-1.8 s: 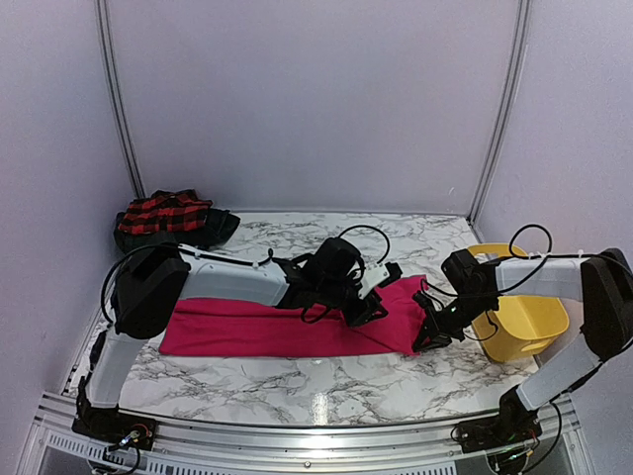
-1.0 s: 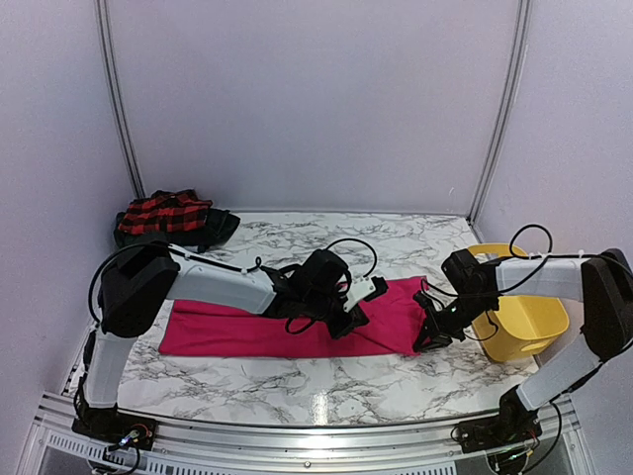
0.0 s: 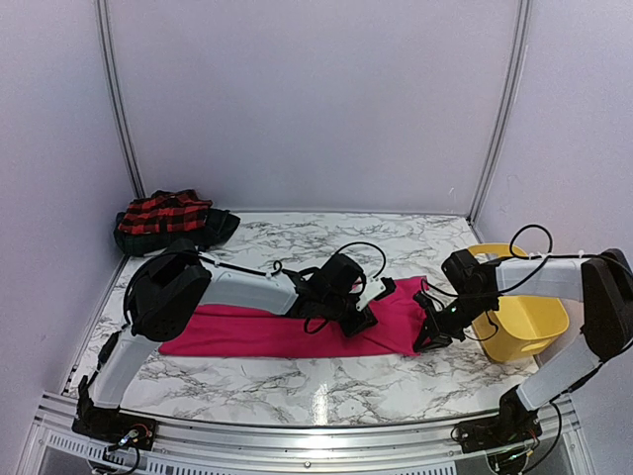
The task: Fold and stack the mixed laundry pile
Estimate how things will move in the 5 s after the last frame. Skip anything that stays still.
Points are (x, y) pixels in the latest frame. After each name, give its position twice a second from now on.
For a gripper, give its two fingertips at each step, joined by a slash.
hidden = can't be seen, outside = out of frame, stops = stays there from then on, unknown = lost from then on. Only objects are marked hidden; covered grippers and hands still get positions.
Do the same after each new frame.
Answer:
magenta T-shirt: (299, 320) (299, 320) (300, 320) (301, 320) (302, 320) (303, 317) (309, 304) (311, 300) (311, 312) (316, 323) (319, 327)
robot's left gripper: (371, 318)/(374, 323) (368, 322)/(368, 322) (360, 331)/(360, 331) (361, 321)/(361, 321) (338, 291)/(350, 301) (268, 233)/(297, 232) (239, 253)/(273, 254) (235, 285)/(252, 290) (242, 319)/(253, 325) (265, 360)/(284, 368) (275, 328)/(291, 334)
robot's right gripper: (414, 348)/(414, 348) (414, 346)/(414, 346) (415, 344)/(415, 344) (411, 311)/(411, 311) (404, 292)/(412, 292) (396, 297)/(406, 297) (399, 290)/(408, 291) (387, 242)/(396, 242) (362, 266)/(371, 266) (331, 257)/(340, 256) (347, 274)/(356, 273)

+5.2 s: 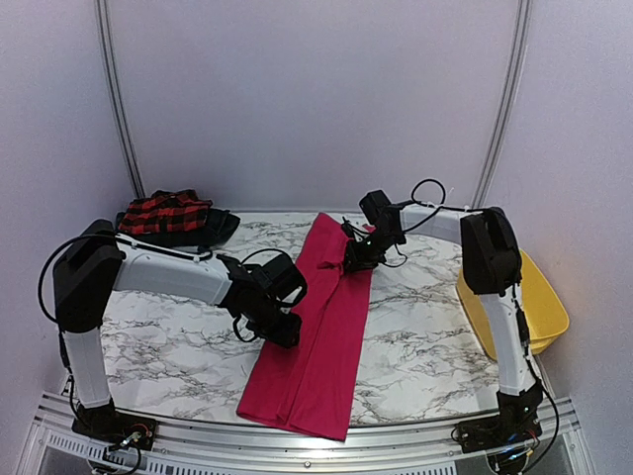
magenta T-shirt: (319, 327) (321, 317) (322, 308) (322, 308) (322, 308) (322, 308) (322, 308) (322, 303) (322, 285) (322, 273) (322, 268)
robot's left gripper: (282, 338)/(297, 343) (291, 319)/(311, 322) (258, 232)/(298, 238) (243, 355)/(274, 358) (256, 391)/(275, 388) (263, 395)/(276, 392) (274, 399)/(274, 399) (285, 368)/(285, 368) (287, 308)/(287, 308) (292, 266)/(292, 266) (294, 255)/(294, 255)
robot's right gripper: (343, 271)/(351, 270) (334, 251)/(345, 250) (363, 175)/(394, 174) (382, 333)/(400, 337) (380, 379)/(394, 382) (362, 394)/(374, 396) (365, 400)/(365, 400) (360, 370)/(360, 370) (358, 313)/(358, 313) (354, 265)/(354, 265) (353, 255)/(353, 255)

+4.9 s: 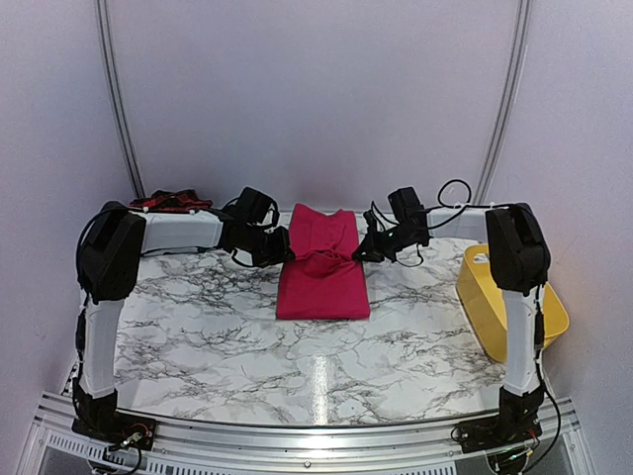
magenta T-shirt: (322, 268) (322, 268) (322, 268) (322, 268) (322, 268) (322, 268) (321, 279) (321, 271) (321, 272) (319, 291) (319, 290)
robot's left gripper: (293, 257)/(293, 257) (281, 256)/(296, 249) (299, 304)/(314, 300) (278, 323)/(290, 316) (267, 314)/(277, 309) (279, 316)/(282, 315) (278, 329)/(278, 329) (284, 258)/(284, 258) (288, 283)/(288, 283) (272, 290)/(272, 290) (274, 255)/(274, 255)
robot's right gripper: (354, 256)/(354, 256) (355, 244)/(365, 250) (331, 299)/(341, 305) (353, 316)/(360, 322) (369, 309)/(377, 312) (364, 310)/(366, 311) (368, 326)/(368, 326) (363, 260)/(363, 260) (352, 277)/(352, 277) (360, 298)/(360, 298) (365, 265)/(365, 265)

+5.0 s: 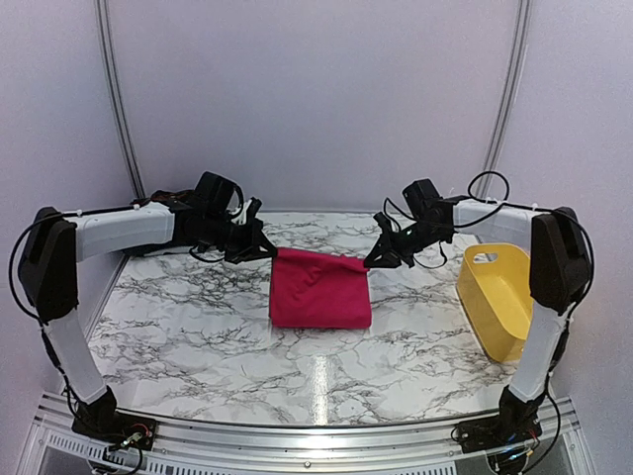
robot's left gripper: (275, 253)/(275, 253) (282, 242)/(282, 242) (265, 243)/(285, 230) (292, 248)/(304, 242) (293, 248)/(301, 240) (273, 238)/(292, 222) (308, 301)/(326, 284) (276, 301)/(294, 285) (319, 264)/(335, 279) (346, 300)/(353, 316) (354, 305)/(354, 305)
robot's right gripper: (365, 264)/(365, 264) (360, 252)/(360, 252) (366, 234)/(378, 245) (335, 237)/(339, 242) (341, 239)/(345, 245) (348, 215)/(355, 228) (328, 282)/(335, 298) (357, 284)/(364, 299) (375, 275)/(384, 289) (377, 282)/(386, 297) (373, 284)/(385, 305)

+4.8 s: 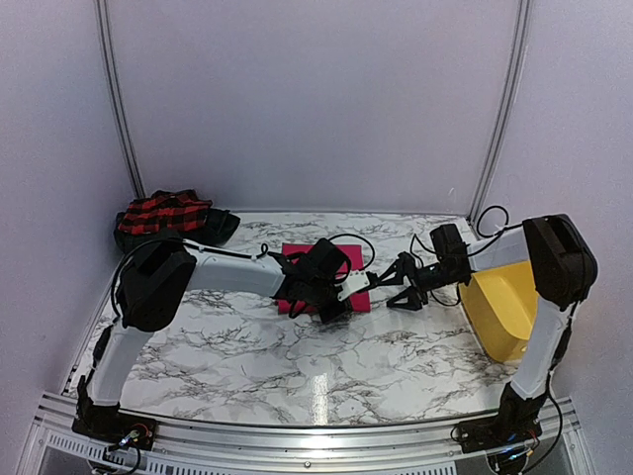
magenta T-shirt: (323, 279) (327, 284) (328, 292) (351, 268) (374, 244) (391, 226) (354, 269) (334, 293) (324, 307) (320, 316) (320, 316)
robot's left gripper: (350, 309)/(350, 309) (358, 298)/(358, 298) (355, 314)/(355, 314) (317, 270)/(342, 291) (250, 246)/(282, 247) (223, 251)/(256, 247) (210, 261)/(241, 250) (264, 297)/(290, 289) (251, 277)/(265, 270) (285, 263)/(296, 261) (305, 269)/(317, 268)
robot's right gripper: (376, 283)/(388, 302) (360, 279)/(369, 303) (351, 276)/(354, 286) (355, 275)/(355, 275) (406, 231)/(406, 231) (362, 227)/(362, 227) (275, 262)/(291, 265) (363, 269)/(375, 272) (331, 323)/(344, 324) (373, 283)/(385, 285) (372, 294)/(384, 294)

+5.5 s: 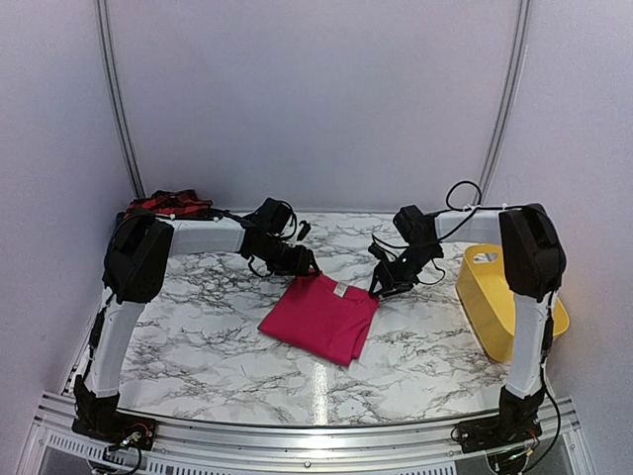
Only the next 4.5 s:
magenta T-shirt: (320, 316) (319, 313) (314, 308) (310, 305) (320, 294) (323, 291) (323, 291) (321, 289) stops
robot's left gripper: (301, 273)/(317, 273) (310, 269)/(310, 269) (295, 262)/(295, 262) (286, 269)/(286, 269) (241, 268)/(268, 260) (216, 269)/(244, 253) (214, 279)/(242, 261) (228, 296)/(251, 274) (258, 291)/(272, 263) (274, 290)/(285, 261)
robot's right gripper: (370, 296)/(382, 295) (372, 285)/(372, 285) (366, 278)/(376, 278) (344, 280)/(352, 279) (337, 266)/(350, 264) (279, 300)/(290, 287) (286, 326)/(294, 315) (286, 311)/(286, 311) (283, 294)/(283, 294) (275, 290)/(275, 290)

